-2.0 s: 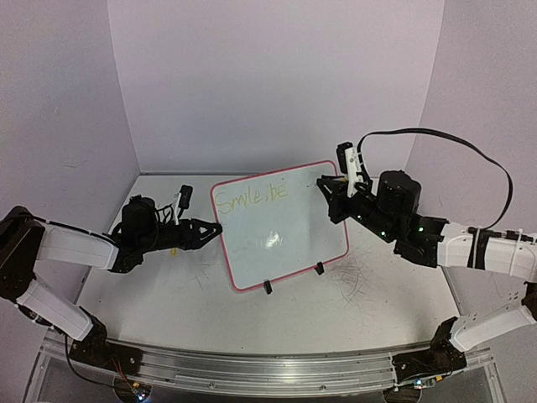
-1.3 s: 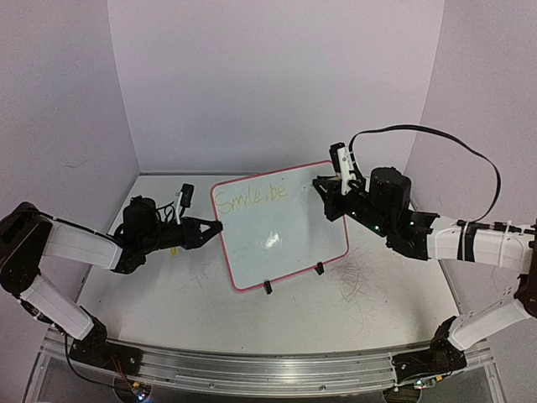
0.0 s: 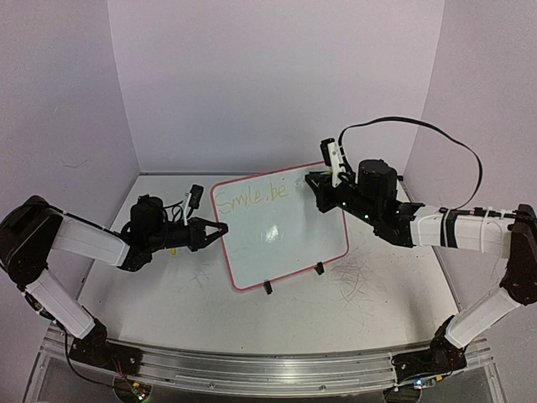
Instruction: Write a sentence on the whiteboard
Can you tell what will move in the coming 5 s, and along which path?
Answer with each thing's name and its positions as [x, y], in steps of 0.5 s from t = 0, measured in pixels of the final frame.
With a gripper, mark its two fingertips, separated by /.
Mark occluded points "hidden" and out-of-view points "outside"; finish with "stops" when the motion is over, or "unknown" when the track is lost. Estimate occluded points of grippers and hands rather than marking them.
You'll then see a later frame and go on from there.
yellow marker: [316, 175] [316, 175] [317, 173] [317, 174] [316, 175] [314, 176] [314, 179] [315, 181] [316, 179] [317, 181] [316, 191]
robot's right gripper: [308, 177]/[310, 176] [307, 175]/[309, 174] [310, 173]/[312, 172] [309, 174]/[311, 174] [308, 175]/[310, 175] [306, 177]/[308, 176] [305, 181]/[308, 180] [308, 181]/[310, 180] [309, 173]/[311, 172] [309, 181]/[311, 180] [307, 191]/[310, 191]

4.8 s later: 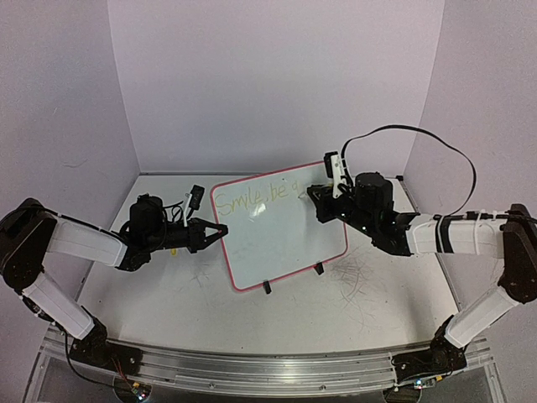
yellow marker: [318, 191] [314, 192] [323, 181] [322, 177] [323, 175] [320, 175] stops
robot's right gripper: [310, 190]/[312, 189] [305, 192]/[307, 191] [314, 181]/[316, 180] [314, 177]/[316, 177] [314, 174]/[317, 174] [312, 174]/[314, 174] stops

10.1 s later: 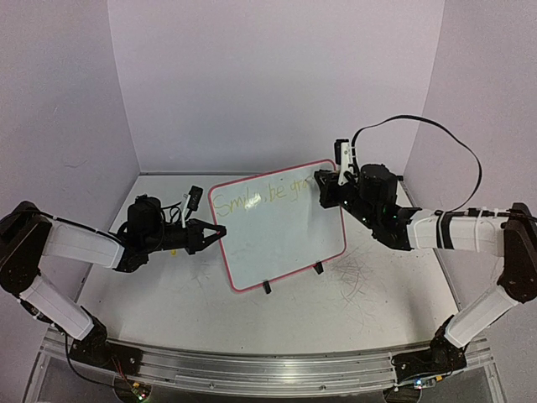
yellow marker: [325, 175] [329, 179] [331, 168] [326, 166] [326, 172] [329, 182] [328, 179] [326, 174] [329, 171] [339, 172] [330, 176]
robot's right gripper: [317, 174]/[320, 173] [321, 179]/[323, 179] [321, 166]/[323, 166] [318, 165]/[320, 164] [318, 172]/[321, 171] [322, 182]/[324, 181] [324, 172]/[326, 172] [318, 174]/[321, 174] [317, 171]/[319, 170] [332, 169]/[334, 169] [322, 175]/[325, 174]

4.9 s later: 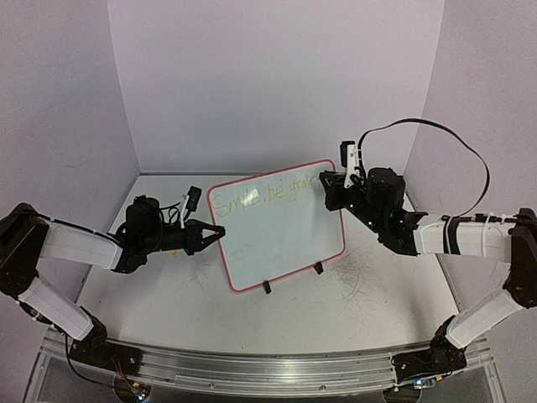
yellow marker: [330, 176] [329, 175] [329, 175] [331, 174] [331, 173] [330, 176] [330, 179] [343, 170] [340, 168] stops
robot's right gripper: [322, 174]/[325, 174] [321, 174]/[323, 174] [322, 174]/[324, 174] [326, 173]/[328, 173] [324, 171]/[326, 171] [322, 172]/[324, 172] [322, 179]/[325, 179] [336, 169]/[338, 169] [331, 167]/[334, 167] stops

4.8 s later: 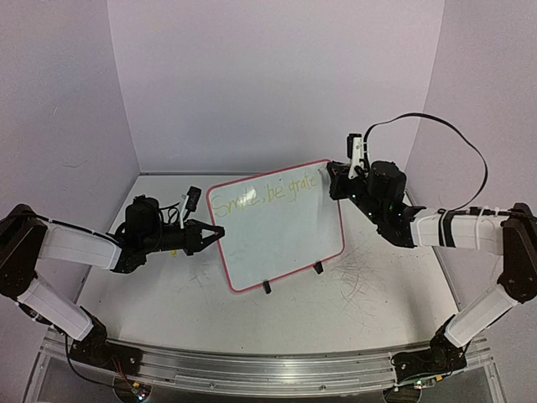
yellow marker: [336, 166] [335, 169] [336, 184] [337, 179] [335, 174] [336, 170] [338, 171] [339, 172] [338, 173] [338, 175] [339, 178]
robot's right gripper: [329, 165]/[332, 165] [327, 167]/[330, 167] [328, 183]/[331, 183] [329, 180]/[331, 179] [327, 173]/[329, 172] [330, 169]/[333, 169] [333, 170]/[336, 170] [331, 171]/[333, 171] [331, 171]/[333, 171] [331, 172]/[333, 172] [333, 177]/[335, 177]

